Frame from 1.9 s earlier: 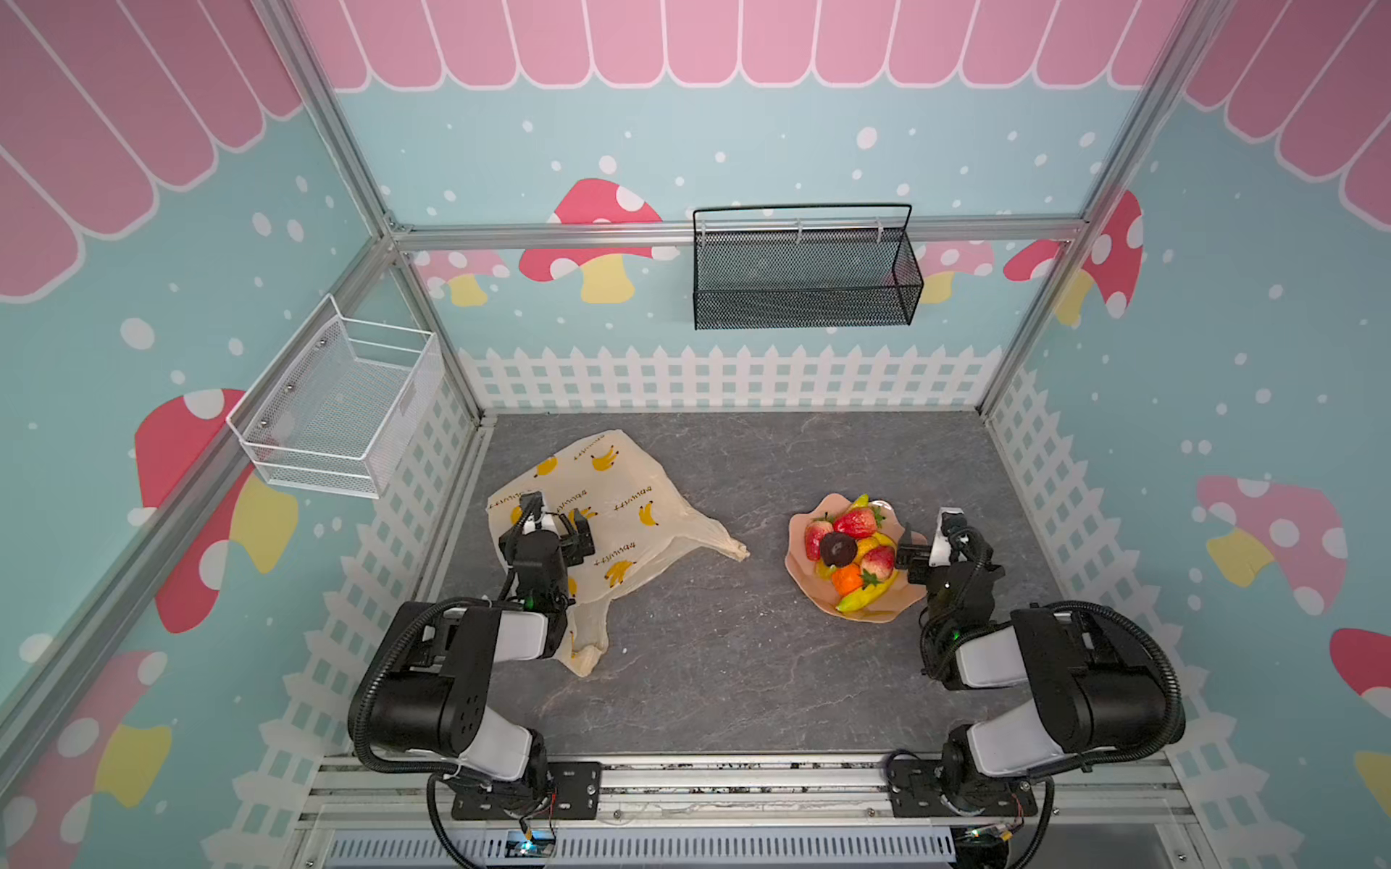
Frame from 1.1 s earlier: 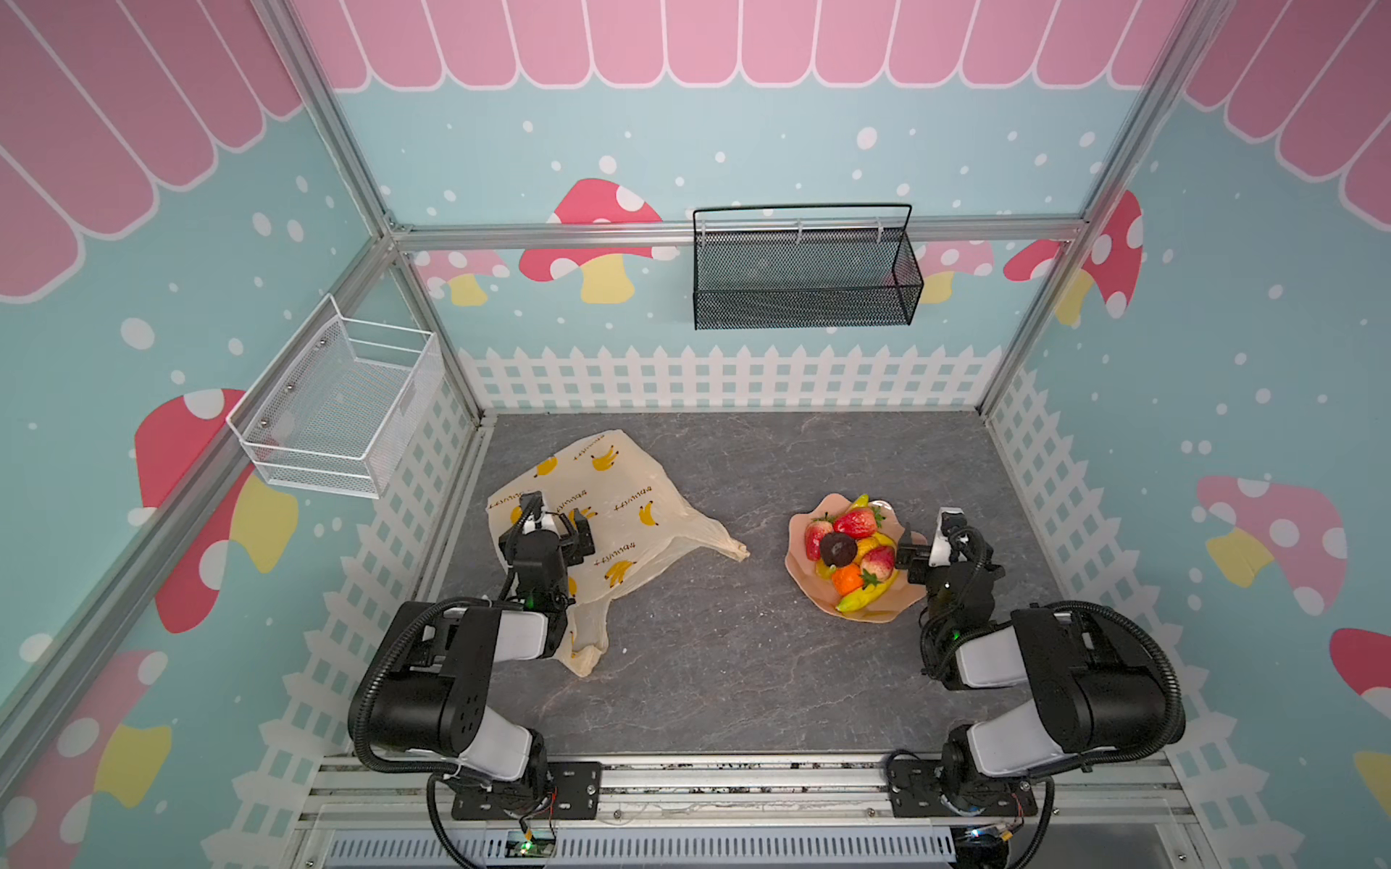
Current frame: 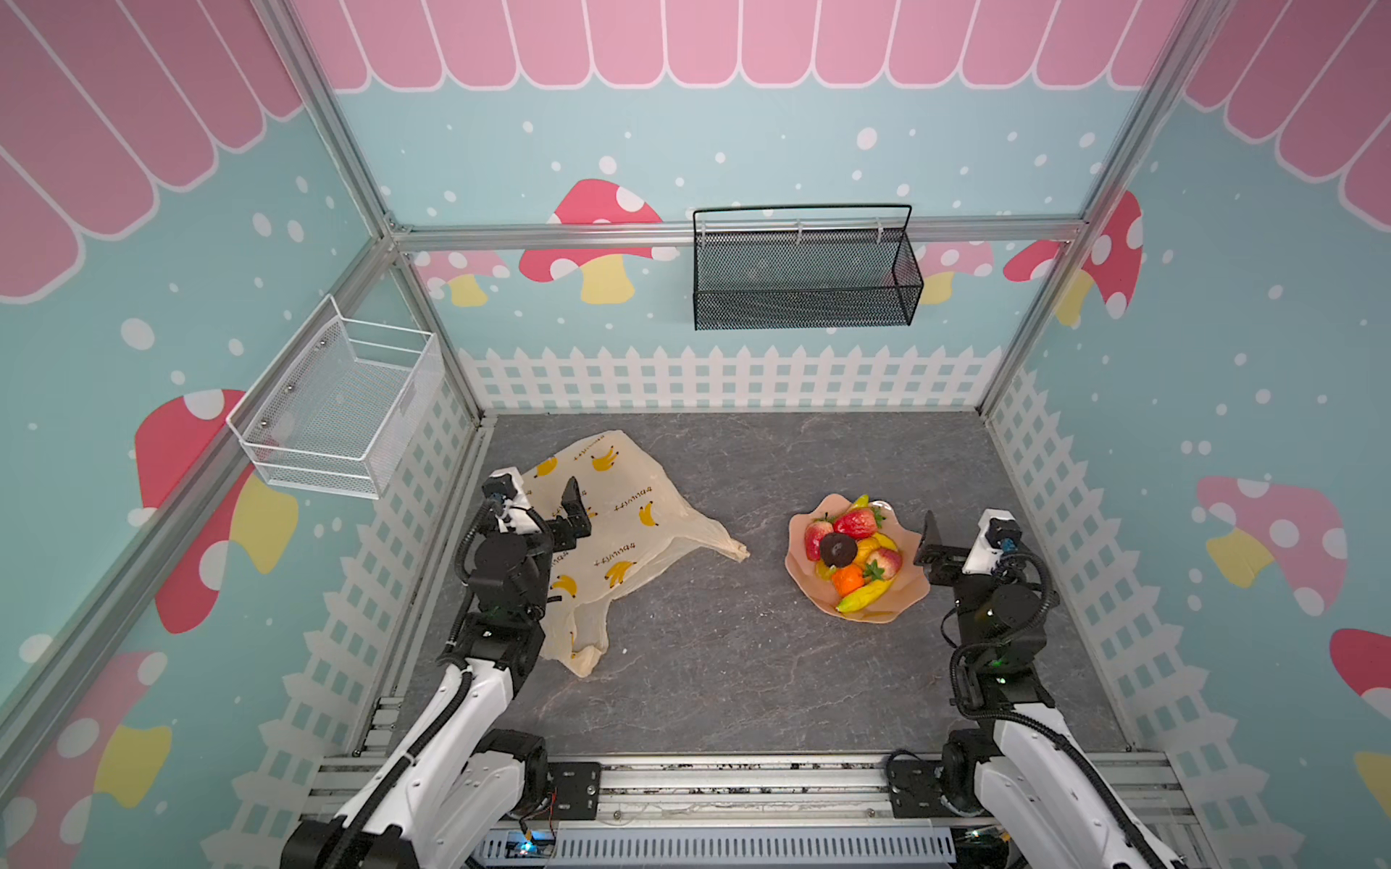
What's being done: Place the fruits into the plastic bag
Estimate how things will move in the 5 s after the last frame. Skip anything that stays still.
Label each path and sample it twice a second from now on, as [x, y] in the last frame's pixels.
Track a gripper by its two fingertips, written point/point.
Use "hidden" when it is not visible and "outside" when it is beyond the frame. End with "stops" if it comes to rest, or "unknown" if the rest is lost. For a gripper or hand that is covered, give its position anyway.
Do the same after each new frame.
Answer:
banana-print plastic bag: [600, 532] [600, 532] [600, 532] [600, 532] [600, 532] [600, 532] [592, 530] [594, 534] [608, 541] [616, 546] [624, 565]
robot's left gripper: [515, 491]/[573, 481] [584, 497]/[641, 495] [629, 557]/[682, 577] [624, 537]/[668, 557] [618, 534]/[657, 550] [614, 548]/[652, 563] [614, 548]/[630, 553] [625, 531]/[625, 531] [636, 501]/[636, 501] stops
robot's right gripper: [930, 512]/[993, 520] [887, 514]/[941, 513] [811, 575]/[855, 566] [795, 587]/[838, 580] [781, 588]/[824, 580] [768, 582]/[811, 573] [759, 580]/[801, 571] [744, 567]/[782, 562] [715, 562]/[749, 560] [723, 548]/[763, 549] [767, 528]/[811, 529]

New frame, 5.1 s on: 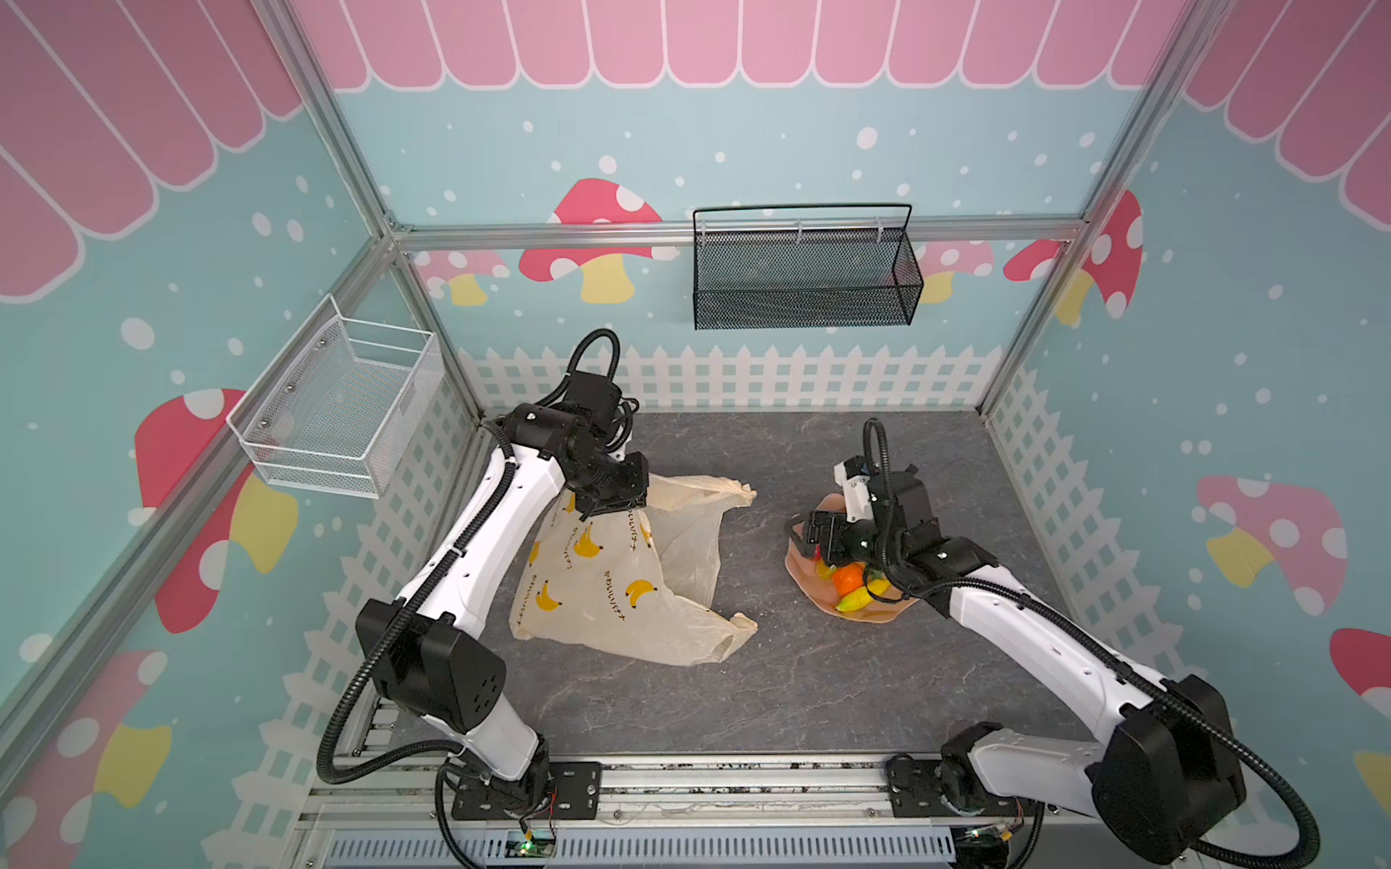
banana-print plastic bag: [626, 571] [635, 581] [639, 584] [640, 585] [641, 587] [641, 587] [642, 586] [644, 584] [645, 582] [647, 581] [655, 576]
dark purple round fruit: [837, 550] [837, 550] [837, 550] [837, 550] [839, 549] [843, 535] [846, 505] [818, 505] [763, 531] [733, 564] [734, 588]
robot's left gripper: [642, 503]/[642, 503] [658, 514]/[658, 514] [664, 519]/[664, 519] [666, 519]/[666, 519] [668, 519]/[668, 519] [669, 518]/[669, 518] [670, 519]/[670, 519] [673, 516]/[673, 516] [673, 514]/[673, 514] [676, 511]/[676, 511] [683, 505]/[683, 505]
robot's right gripper: [787, 525]/[833, 527] [819, 542]/[869, 543] [822, 542]/[870, 540] [823, 544]/[864, 542] [825, 545]/[858, 543] [829, 538]/[859, 537] [837, 494]/[867, 493] [829, 487]/[856, 484] [756, 524]/[777, 513] [723, 556]/[745, 542] [721, 589]/[743, 574]

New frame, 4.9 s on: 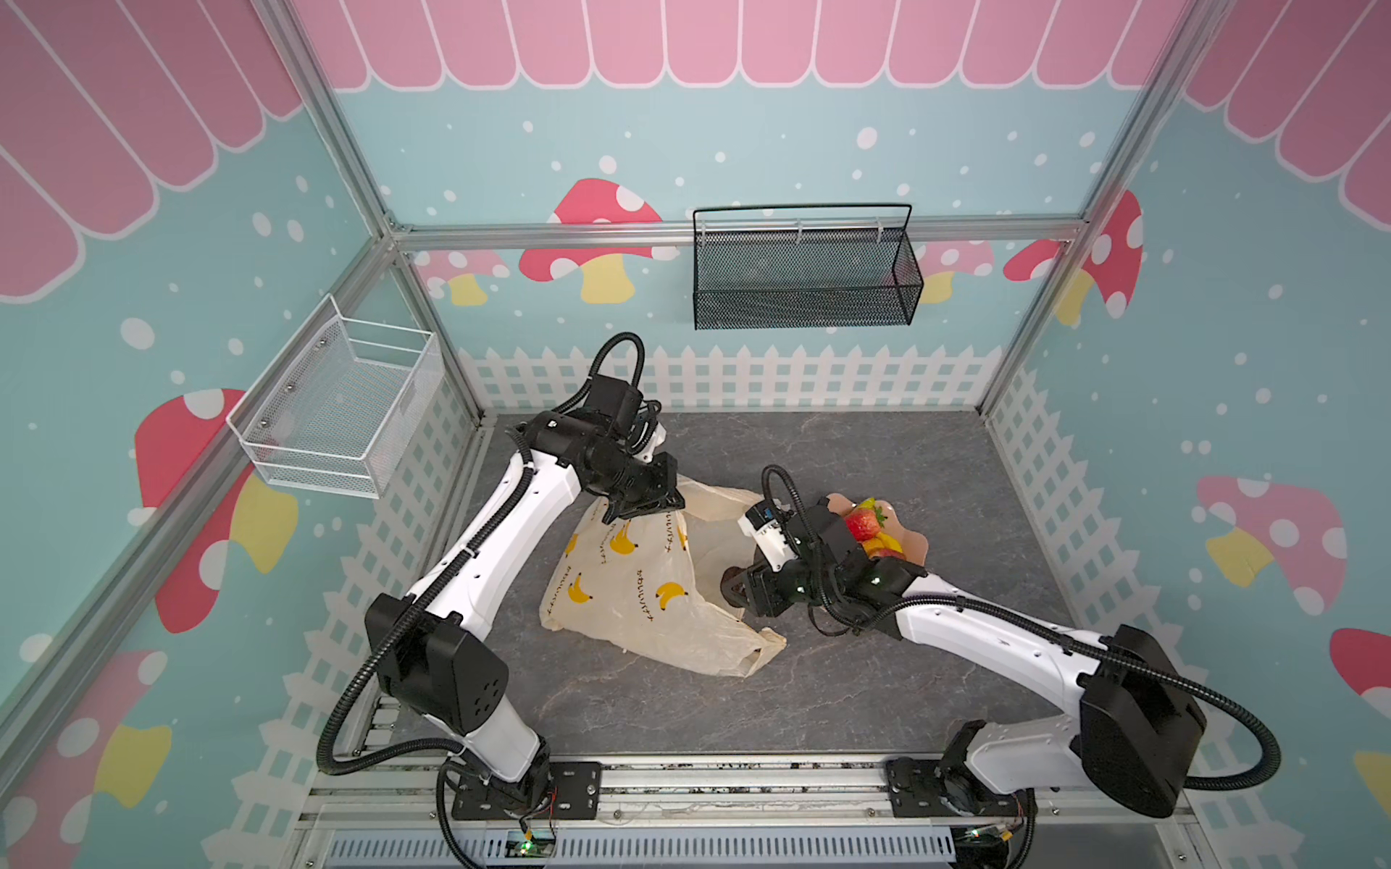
banana-print plastic bag: [654, 576] [656, 576] [665, 579] [672, 582] [679, 585] [682, 592] [682, 601] [684, 595] [687, 583] [681, 600] [684, 610]
robot's left gripper: [682, 505]/[682, 505] [685, 502]/[685, 502] [697, 505]/[697, 505] [709, 508]/[709, 508] [713, 514]/[713, 514] [714, 516]/[714, 516] [705, 521]/[705, 521] [715, 502]/[715, 502] [713, 492]/[713, 492] [706, 516]/[706, 516] [709, 540]/[709, 540]
robot's right gripper: [725, 587]/[747, 573] [710, 598]/[731, 583] [692, 605]/[712, 591] [663, 598]/[681, 587] [654, 610]/[676, 599] [656, 606]/[686, 589] [688, 598]/[726, 580] [707, 608]/[746, 588] [696, 598]/[735, 573] [708, 592]/[752, 570] [743, 554]/[794, 543]

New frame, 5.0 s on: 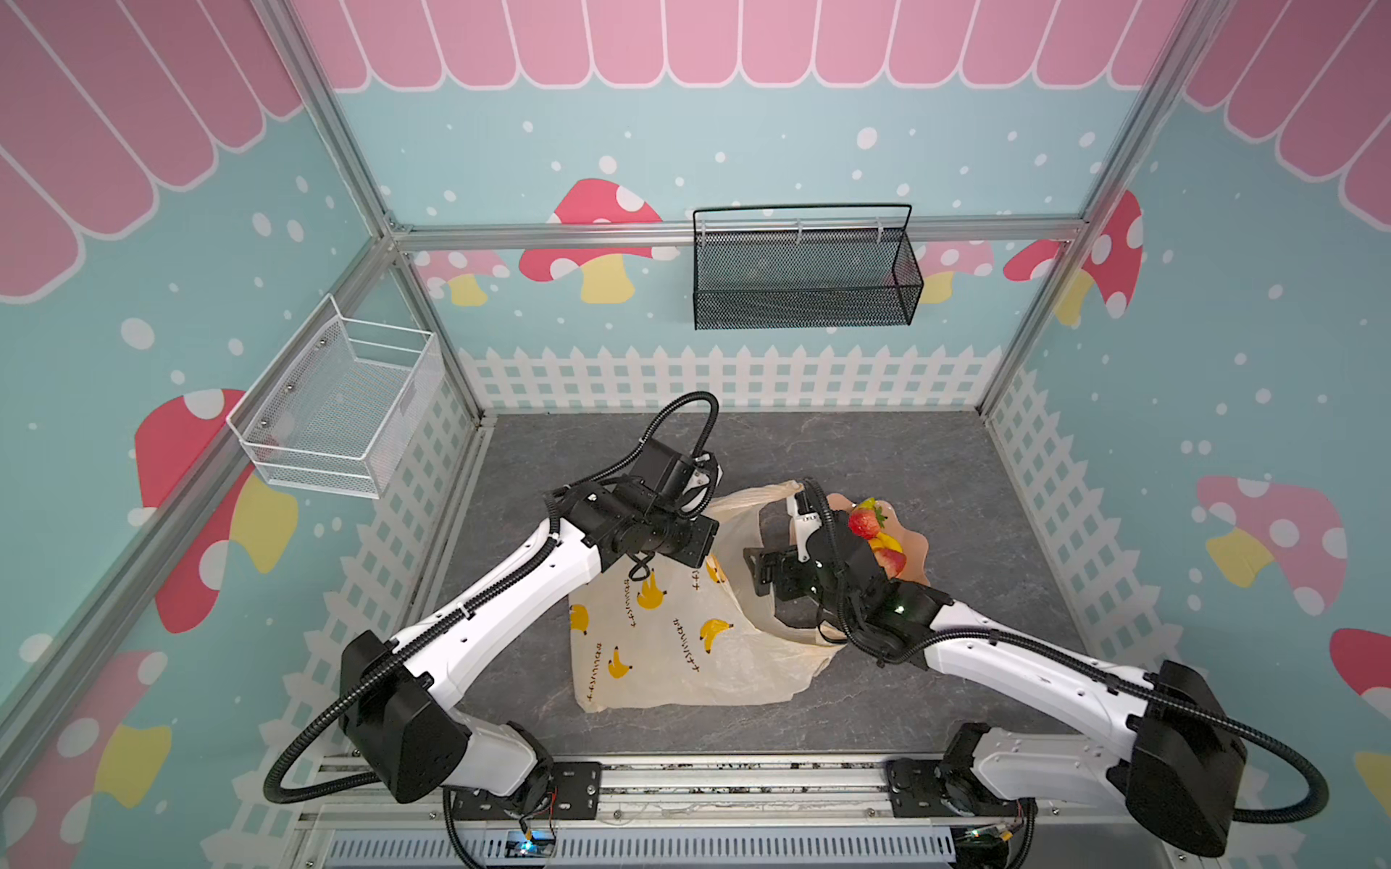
red peach with green leaves: [885, 563] hidden hidden hidden [885, 563] [885, 563] [885, 561] [888, 549] [890, 527] [873, 521] [813, 541]
robot's right gripper: [746, 551]/[798, 541] [781, 547]/[830, 539] [838, 547]/[892, 555] [856, 553]/[906, 568] [862, 546]/[909, 564] [863, 549]/[905, 568] [867, 551]/[901, 566] [874, 549]/[903, 562] [879, 511]/[907, 519] [865, 505]/[890, 507] [791, 543]/[810, 532]

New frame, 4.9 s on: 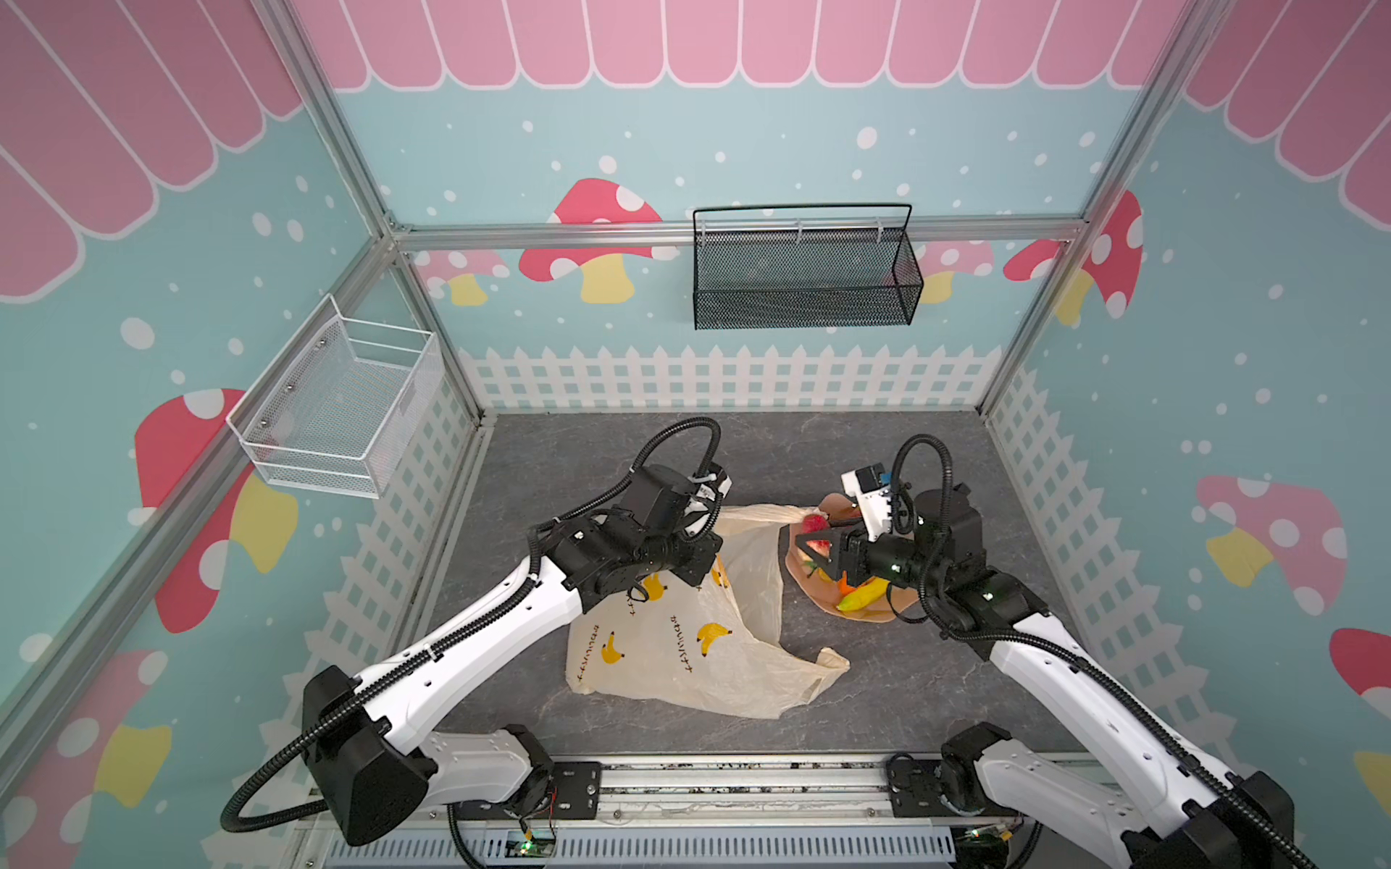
red peach with green leaves: [817, 537] [796, 556] [763, 602] hidden hidden hidden hidden hidden hidden hidden hidden
robot's right gripper: [799, 537]/[818, 528] [780, 559]/[798, 548] [747, 607]/[765, 594] [738, 616]/[755, 602] [689, 616]/[705, 601] [663, 632]/[685, 609] [667, 632]/[694, 604] [693, 628]/[728, 603] [715, 617]/[754, 593] [751, 586]/[801, 574] [780, 563]/[833, 559]

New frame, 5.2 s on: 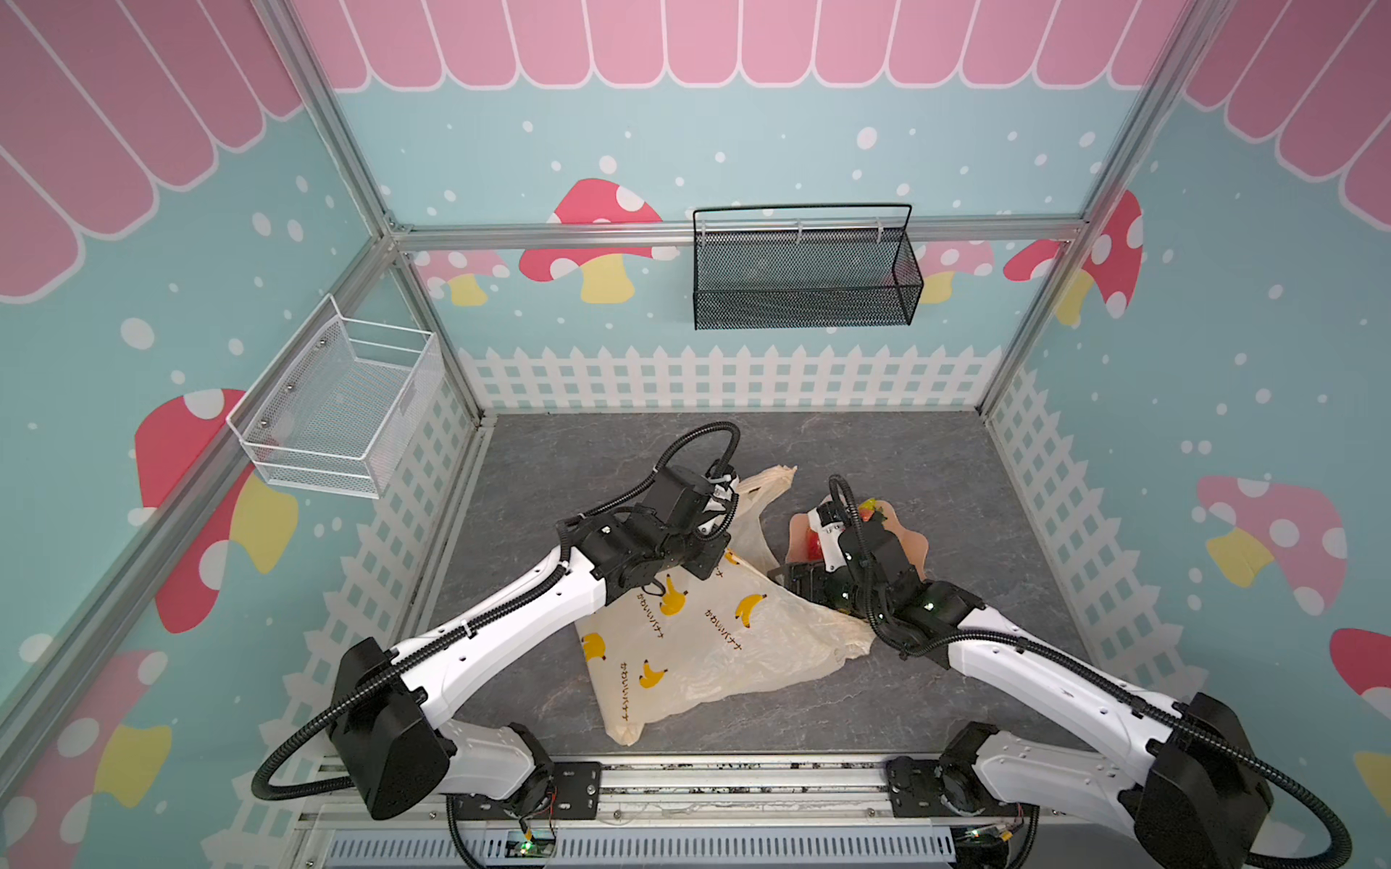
robot's left gripper: [715, 532]/[715, 532] [729, 501]/[729, 501] [710, 543]/[710, 543] [709, 552]/[709, 552] stops
robot's right gripper: [770, 575]/[815, 567] [735, 605]/[770, 584] [727, 601]/[767, 583] [741, 579]/[787, 563] [802, 566]/[850, 565] [841, 526]/[889, 539] [854, 519]/[899, 537] [847, 511]/[890, 529] [846, 513]/[885, 531] [851, 514]/[883, 528] [859, 494]/[887, 506]

